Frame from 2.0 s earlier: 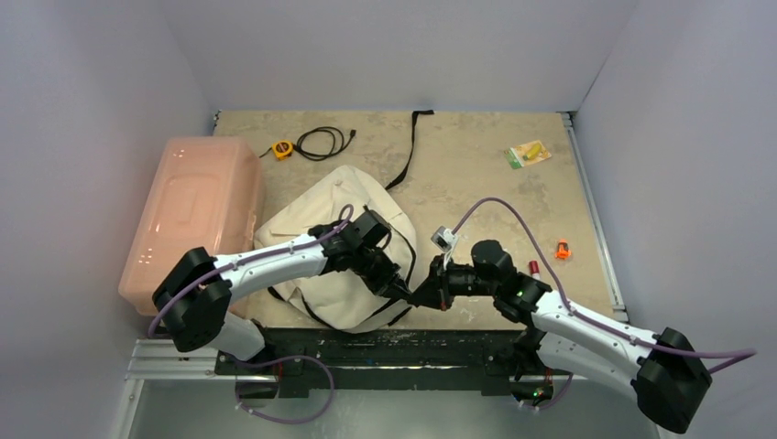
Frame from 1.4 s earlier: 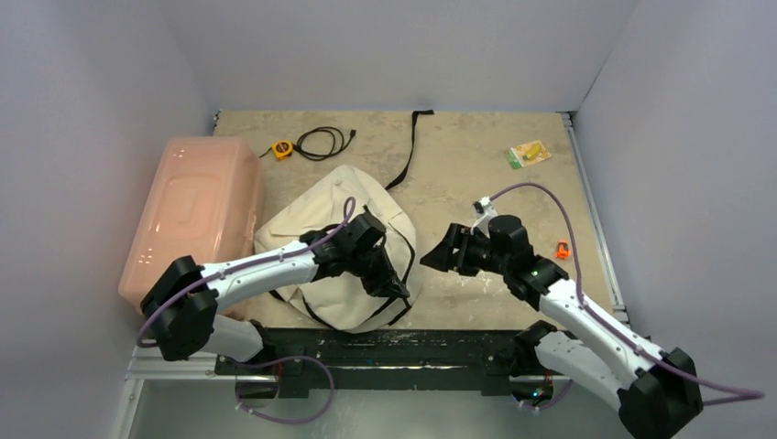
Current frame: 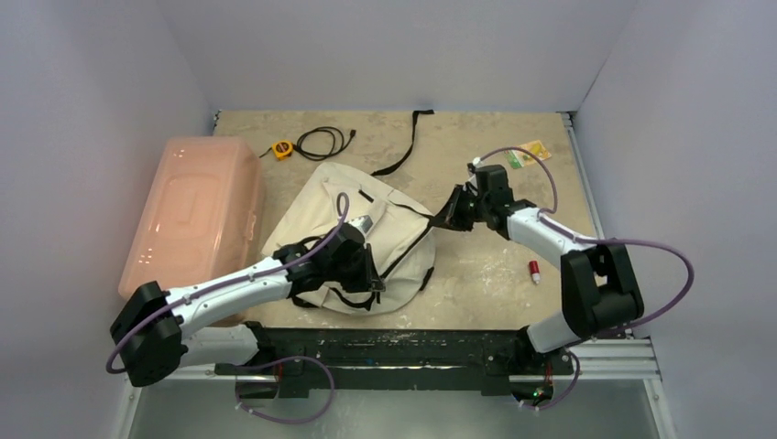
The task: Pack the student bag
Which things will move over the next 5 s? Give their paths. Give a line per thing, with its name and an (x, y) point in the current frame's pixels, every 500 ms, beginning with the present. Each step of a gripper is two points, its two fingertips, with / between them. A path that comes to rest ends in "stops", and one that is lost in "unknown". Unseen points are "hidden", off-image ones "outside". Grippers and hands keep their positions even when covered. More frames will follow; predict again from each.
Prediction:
beige backpack: (352, 240) (350, 242) (347, 245) (353, 243) (365, 241) (364, 246) (369, 246) (375, 245) stops
robot's left gripper: (381, 294)/(381, 294) (385, 312)/(385, 312) (400, 318)/(400, 318) (385, 310)/(385, 310) (386, 306)/(386, 306) (403, 329)/(403, 329) (390, 318)/(390, 318) (369, 299)/(369, 299) (341, 305)/(361, 305) (345, 241)/(373, 242) (343, 268)/(364, 265)
robot's right gripper: (434, 221)/(434, 221) (438, 198)/(457, 203) (403, 268)/(421, 273) (433, 247)/(433, 247) (431, 242)/(431, 242) (420, 271)/(438, 275) (421, 275)/(421, 275) (435, 267)/(435, 267) (430, 276)/(447, 279) (411, 194)/(432, 190) (373, 181)/(383, 169)

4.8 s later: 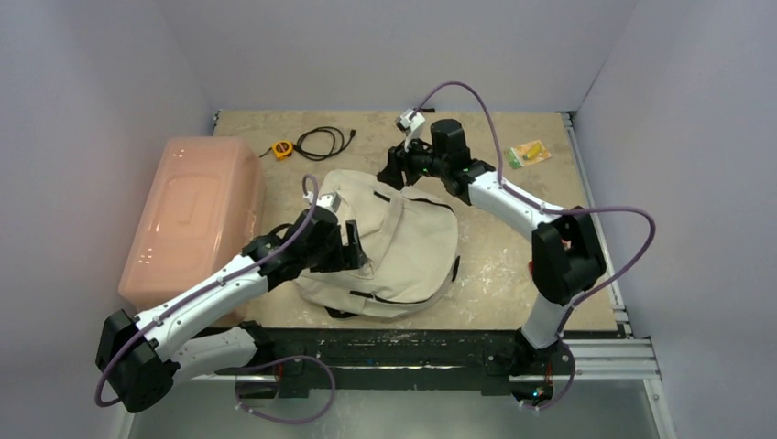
beige backpack: (379, 245) (379, 245) (379, 245) (379, 245) (382, 245) (381, 247) (379, 250) (379, 250) (379, 250) (379, 250) (366, 261)
robot's left gripper: (339, 262)/(364, 259) (351, 265)/(370, 261) (352, 265)/(372, 261) (353, 265)/(374, 261) (355, 266)/(376, 262) (349, 231)/(370, 224) (362, 204)/(379, 190) (362, 198)/(379, 185) stops
robot's right gripper: (377, 176)/(388, 166) (367, 198)/(375, 185) (369, 197)/(379, 183) (374, 196)/(376, 193) (380, 194)/(381, 193) (379, 195)/(382, 194) (381, 198)/(384, 196) (382, 200)/(387, 197) (388, 199)/(391, 197) (385, 201)/(385, 201) (371, 236)/(371, 236)

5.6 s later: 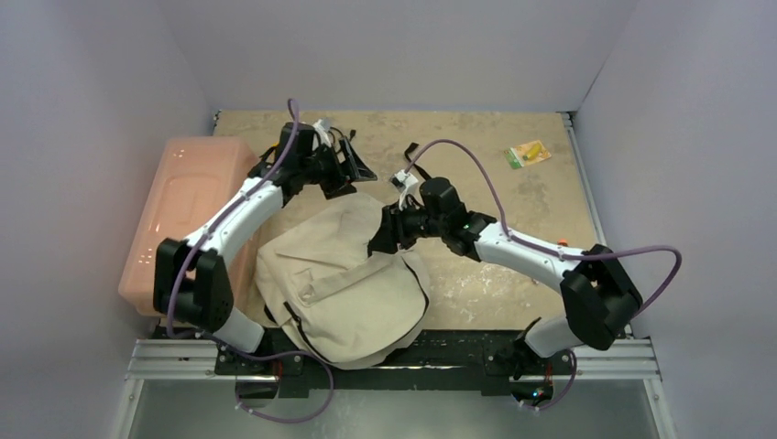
beige backpack: (344, 281) (344, 281) (344, 281) (357, 271) (377, 256) (385, 251) (390, 250) stops
robot's left gripper: (356, 189)/(374, 178) (361, 235)/(375, 235) (366, 247)/(377, 248) (371, 253)/(371, 253) (355, 224)/(355, 224) (344, 267)/(355, 267) (391, 203)/(407, 192) (393, 208)/(404, 196) (398, 209)/(401, 205) (397, 212)/(397, 212) (403, 209)/(403, 209)
robot's right gripper: (367, 246)/(377, 240) (410, 261)/(427, 261) (404, 280)/(426, 280) (411, 278)/(420, 278) (427, 219)/(427, 219) (443, 205)/(443, 205) (440, 203)/(440, 203) (439, 203)/(439, 203) (438, 203)/(438, 203) (429, 200)/(446, 202) (406, 185)/(425, 191)

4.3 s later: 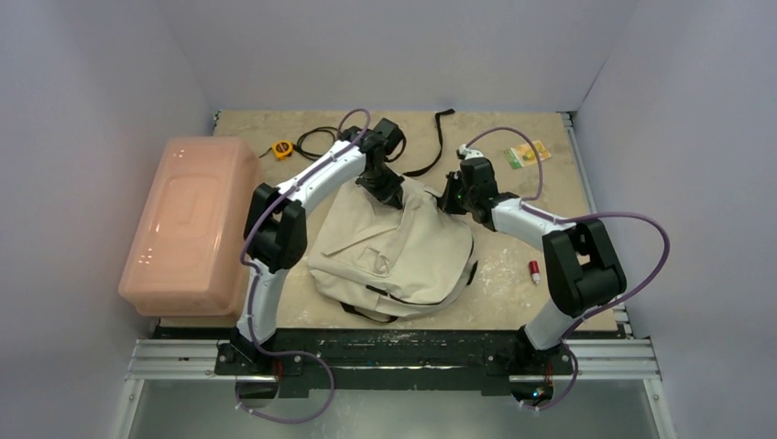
robot's left gripper: (399, 207)/(399, 207) (403, 207)/(403, 207) (402, 211)/(402, 211) (404, 216)/(404, 216) (379, 258)/(379, 258) (367, 270)/(382, 267) (359, 272)/(381, 272) (378, 226)/(405, 232) (378, 223)/(401, 238) (377, 223)/(377, 223) (384, 228)/(384, 228)
robot's right gripper: (438, 203)/(438, 203) (412, 177)/(433, 182) (405, 193)/(419, 201) (409, 203)/(409, 203) (406, 199)/(406, 199) (396, 209)/(420, 210) (411, 237)/(411, 237) (413, 240)/(413, 240) (415, 239)/(415, 239) (417, 240)/(417, 240) (434, 156)/(463, 162)

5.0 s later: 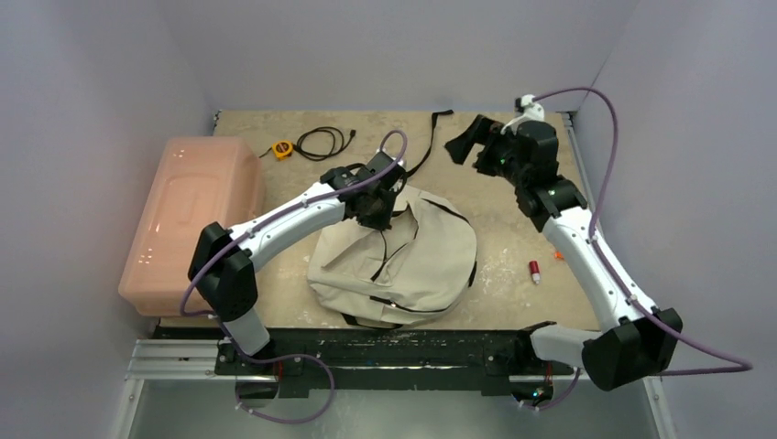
yellow and green packet: (528, 154) (528, 154) (528, 154) (528, 154) (528, 155) (514, 164) (448, 206) (415, 246) (400, 234) stops
robot's right gripper: (447, 144)/(477, 153) (507, 141)/(531, 162) (520, 131)/(542, 148) (525, 148)/(539, 158) (530, 151)/(535, 154) (526, 155)/(532, 157) (450, 202)/(456, 202) (414, 244)/(420, 242) (401, 227)/(407, 226) (384, 223)/(398, 226) (399, 223)/(400, 224)

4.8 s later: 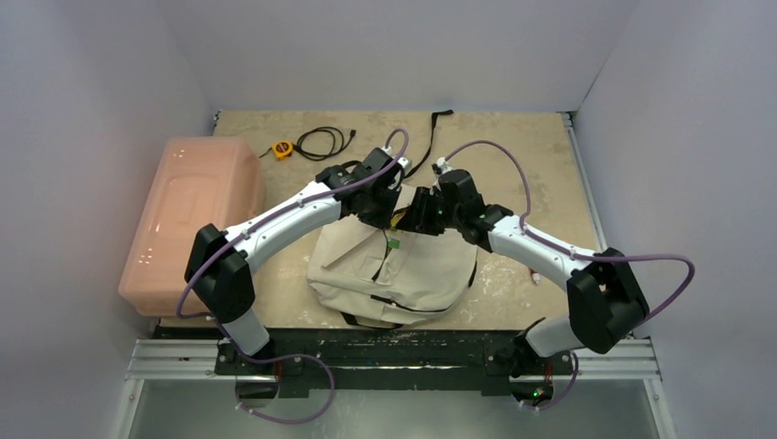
small orange sharpener: hidden hidden hidden hidden (562, 251) (562, 251) (560, 252) (555, 248) (487, 225) (408, 230) (392, 244)
robot's right gripper: (396, 225)/(404, 227) (390, 224)/(390, 224) (393, 224)/(398, 225) (483, 213)/(504, 226) (562, 217)/(580, 247) (564, 223)/(581, 252) (552, 237)/(569, 259) (556, 243)/(563, 251) (521, 208)/(528, 213) (401, 231)/(406, 233) (380, 239)/(392, 242)

